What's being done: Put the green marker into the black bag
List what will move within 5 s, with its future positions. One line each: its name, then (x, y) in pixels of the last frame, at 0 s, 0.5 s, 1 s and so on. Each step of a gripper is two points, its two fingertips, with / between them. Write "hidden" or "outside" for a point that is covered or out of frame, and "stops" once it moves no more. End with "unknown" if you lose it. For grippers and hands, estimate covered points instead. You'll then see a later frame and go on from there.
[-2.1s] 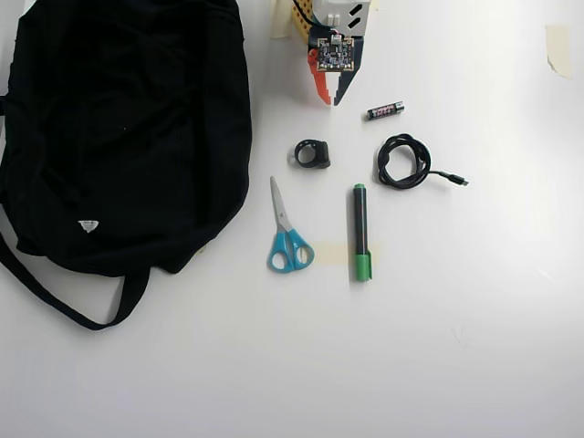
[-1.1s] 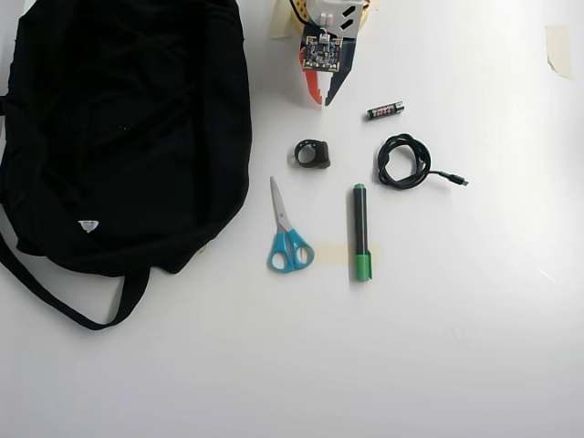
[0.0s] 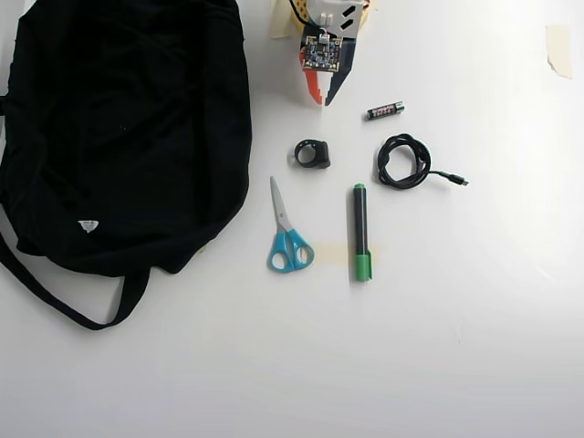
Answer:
gripper: (327, 104)/(327, 104) (327, 104)/(327, 104) (327, 104)/(327, 104) (327, 105)/(327, 105) (331, 124)/(331, 124) (345, 142)/(345, 142) (356, 191)/(356, 191) (368, 241)/(367, 241) (370, 254)/(369, 254) (367, 256)/(367, 256) (364, 239)/(364, 239)

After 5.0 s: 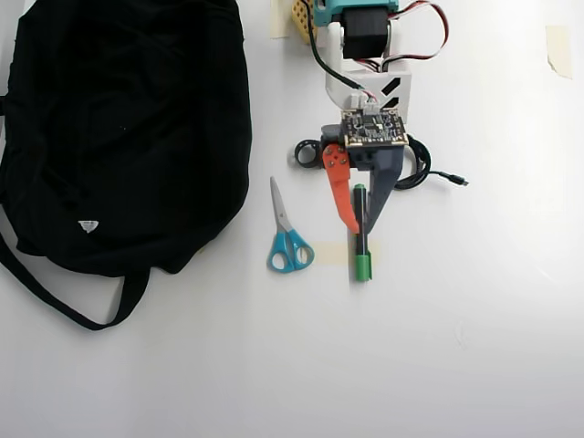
gripper: (364, 239)/(364, 239) (359, 180)/(359, 180) (367, 167)/(367, 167) (369, 155)/(368, 155) (378, 157)/(378, 157) (378, 159)/(361, 172) (375, 166)/(359, 181) (377, 179)/(362, 194) (381, 202)/(360, 220) (392, 207)/(372, 225) (389, 202)/(369, 220)

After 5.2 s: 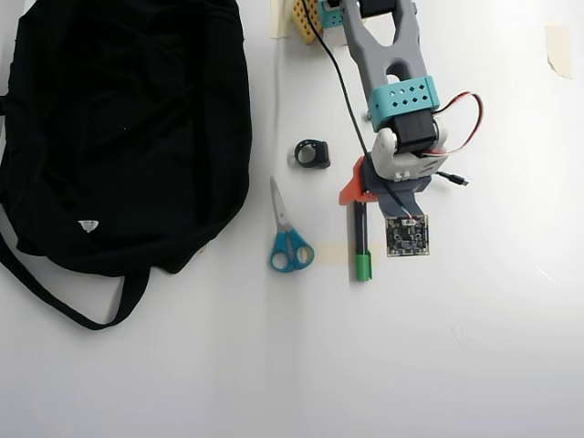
gripper: (388, 205)/(369, 223) (388, 215)/(366, 236) (389, 217)/(366, 237) (384, 215)/(362, 235) (379, 216)/(357, 235) (380, 216)/(358, 235) (384, 214)/(362, 233) (384, 216)/(363, 236) (384, 216)/(366, 233) (384, 216)/(371, 228) (385, 216)/(376, 224)

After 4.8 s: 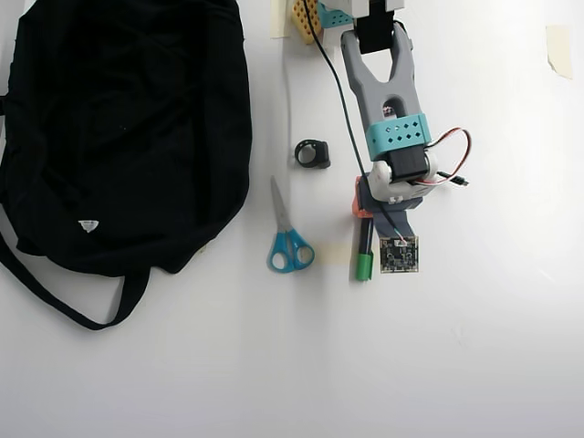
green marker: (367, 233) (377, 232) (377, 232) (377, 232) (378, 230) (381, 228) (383, 225) (368, 221) (342, 216) (293, 188) (242, 157)
gripper: (385, 216)/(376, 224) (385, 216)/(380, 220) (385, 216)/(380, 220) (385, 216)/(380, 220) (385, 216)/(380, 220) (387, 213)/(382, 217) (389, 206)/(384, 210) (391, 207)/(386, 212) (353, 208)/(347, 211) (321, 179)/(314, 182) (260, 155)/(252, 155)

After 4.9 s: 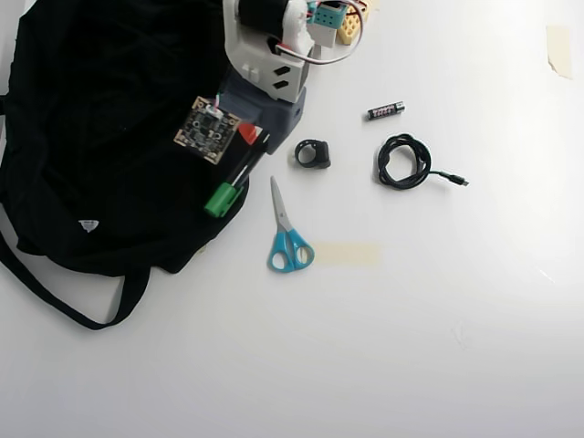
green marker: (249, 162) (212, 138) (175, 115) (146, 97) stops
gripper: (274, 159)/(267, 160) (196, 119)/(188, 117) (153, 63)/(148, 58) (166, 81)/(149, 68) (316, 126)/(316, 126) (343, 102)/(343, 102) (354, 93)/(354, 93) (349, 101)/(348, 101) (345, 105)/(345, 105) stops

